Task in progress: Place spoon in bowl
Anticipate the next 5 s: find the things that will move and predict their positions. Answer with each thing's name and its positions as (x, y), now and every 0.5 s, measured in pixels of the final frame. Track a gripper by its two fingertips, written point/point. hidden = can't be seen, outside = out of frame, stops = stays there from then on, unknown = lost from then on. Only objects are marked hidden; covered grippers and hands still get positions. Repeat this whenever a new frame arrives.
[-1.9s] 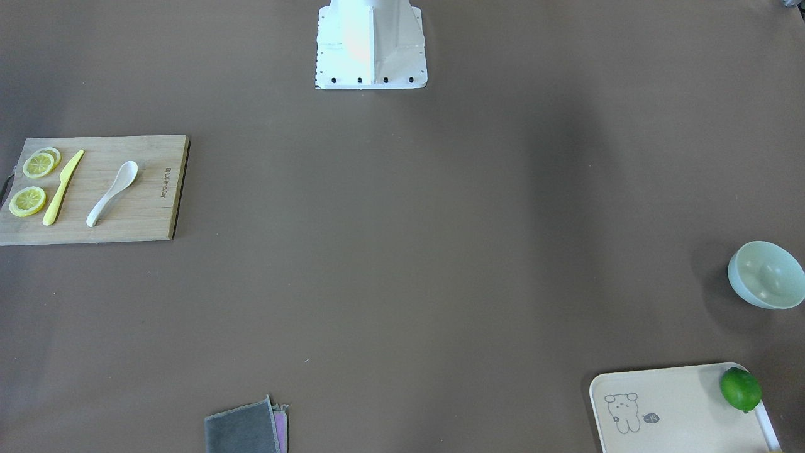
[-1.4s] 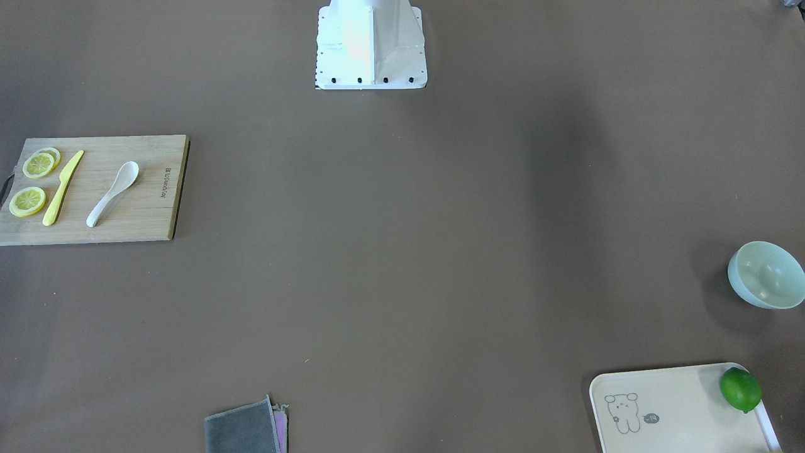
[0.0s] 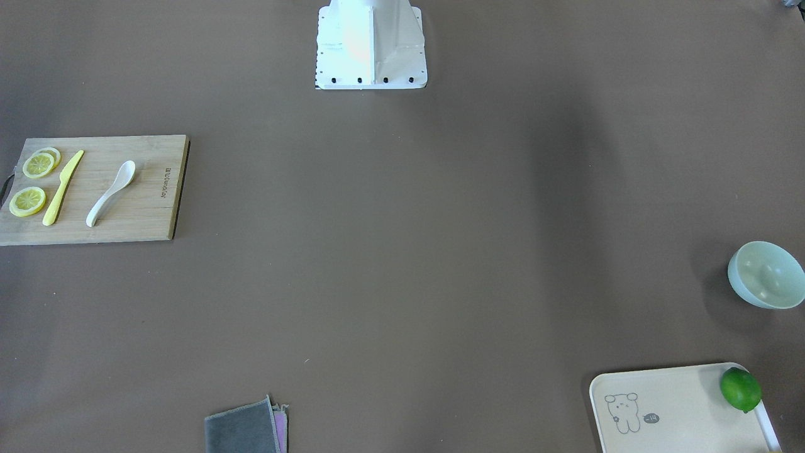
pale green bowl: (767, 274) (767, 274) (767, 274) (767, 274) (767, 274) (767, 274) (756, 270) (744, 266) (702, 267) (629, 263) (468, 224)
robot's left gripper: outside outside outside outside outside/(786, 260) outside/(763, 259) (796, 260)/(766, 257) (775, 266)/(771, 266) (751, 274)/(749, 274) (636, 252)/(635, 253) (482, 210)/(480, 211)

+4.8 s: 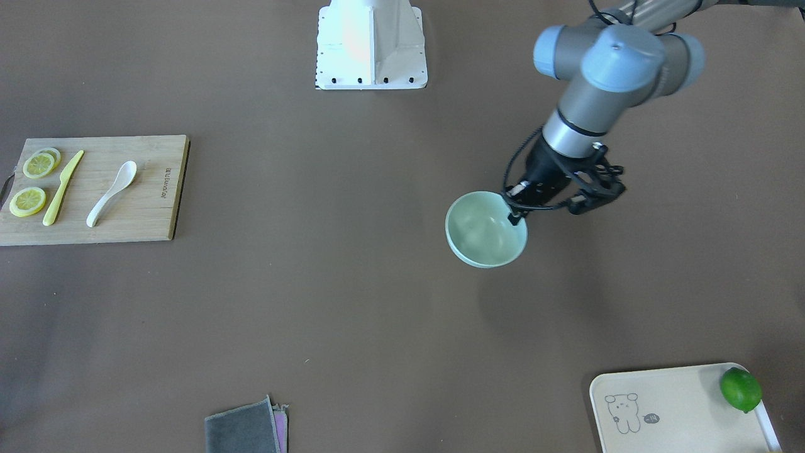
pale green bowl: (485, 229) (428, 212) (375, 197) (377, 200) (379, 204) stops
white spoon: (113, 190) (113, 190) (113, 190) (113, 190) (113, 190) (113, 190) (113, 190) (113, 190) (111, 189) (124, 190) (168, 194)
robot's left gripper: (519, 222)/(517, 223) (428, 187)/(426, 188) (407, 188)/(405, 188) (417, 193)/(400, 199) (440, 181)/(396, 191) (470, 193)/(422, 203) (474, 196)/(427, 206) (474, 196)/(427, 207) (475, 196)/(427, 207) (481, 197)/(434, 207) (566, 217)/(514, 225)
robot's right gripper: outside (17, 175)/outside (65, 184)/(16, 184) (80, 181)/(32, 182) (94, 185)/(46, 184) (107, 196)/(60, 190) (125, 208)/(80, 204) (124, 212)/(82, 208) (112, 210)/(100, 209) (117, 199)/(109, 199) (167, 218)/(158, 218)

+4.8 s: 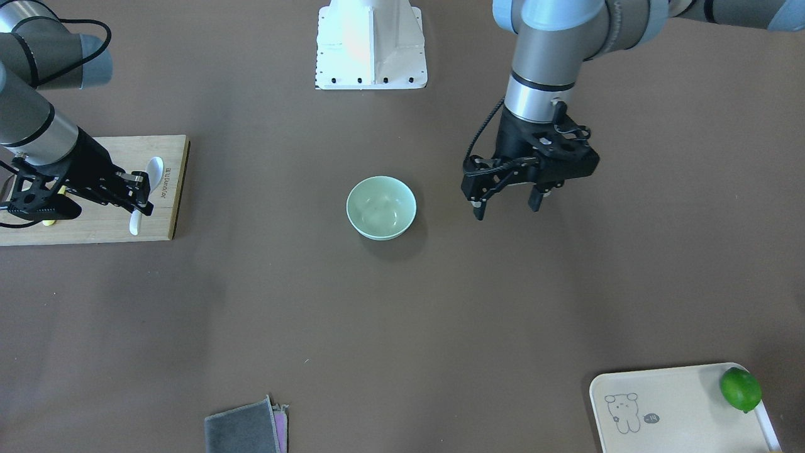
white spoon: (147, 191) (214, 200) (289, 202) (362, 194) (371, 202) (380, 211) (383, 215) stops
robot's left gripper: (526, 208)/(475, 215) (669, 234)/(613, 241) (714, 272)/(659, 275) (723, 283)/(671, 287) (728, 283)/(676, 287) (729, 282)/(678, 287) (729, 282)/(678, 287) (729, 282)/(677, 287) (745, 264)/(695, 267) outside/(776, 236) outside/(801, 225)
robot's right gripper: (147, 212)/(138, 212) (239, 229)/(229, 229) (334, 222)/(324, 223) (374, 206)/(365, 207) (385, 209)/(376, 210) (393, 231)/(384, 231) (393, 235)/(384, 235) (400, 237)/(361, 240) (268, 256)/(213, 264) (51, 267)/outside outside

